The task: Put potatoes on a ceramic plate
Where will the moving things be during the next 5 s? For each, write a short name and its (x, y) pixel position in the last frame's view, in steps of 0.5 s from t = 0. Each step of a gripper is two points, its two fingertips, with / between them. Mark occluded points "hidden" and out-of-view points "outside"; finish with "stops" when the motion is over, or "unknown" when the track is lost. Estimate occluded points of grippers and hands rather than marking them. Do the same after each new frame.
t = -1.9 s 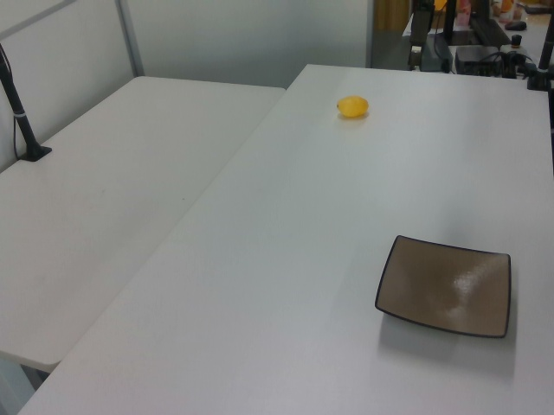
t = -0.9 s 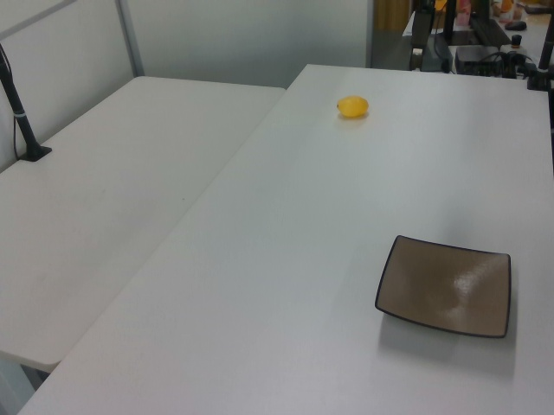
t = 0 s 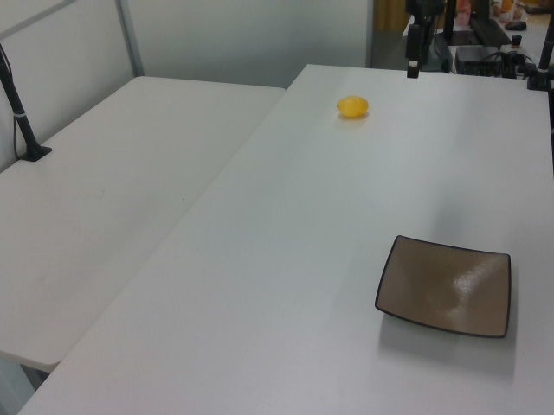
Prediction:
yellow potato: (352, 106) (352, 106) (352, 106) (352, 106) (352, 106) (352, 106) (352, 106) (352, 106) (353, 107) (352, 98) (364, 67)
gripper: (421, 66)/(412, 79) (413, 52)/(394, 66) (391, 48)/(367, 59) (373, 53)/(348, 63) (361, 65)/(338, 76) (359, 70)/(347, 89) (358, 81)/(350, 101) (357, 91)/(349, 112) (355, 96)/(348, 115) (353, 92)/(347, 106) (360, 64)/(354, 78)

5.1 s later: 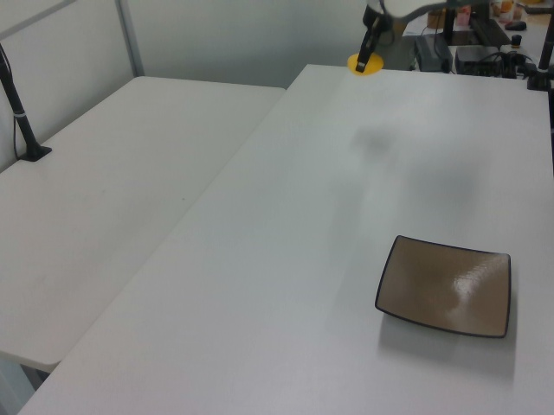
yellow potato: (365, 63) (391, 42) (424, 44) (440, 93) (433, 176) (431, 245) (441, 284) (450, 289) (450, 280) stops
gripper: (363, 60)/(358, 73) (392, 37)/(386, 48) (423, 42)/(418, 51) (438, 94)/(435, 105) (434, 170)/(429, 186) (429, 237)/(421, 255) (434, 261)/(425, 289) (427, 211)/(413, 237) (428, 87)/(403, 99) (435, 58)/(415, 69) (424, 54)/(418, 68)

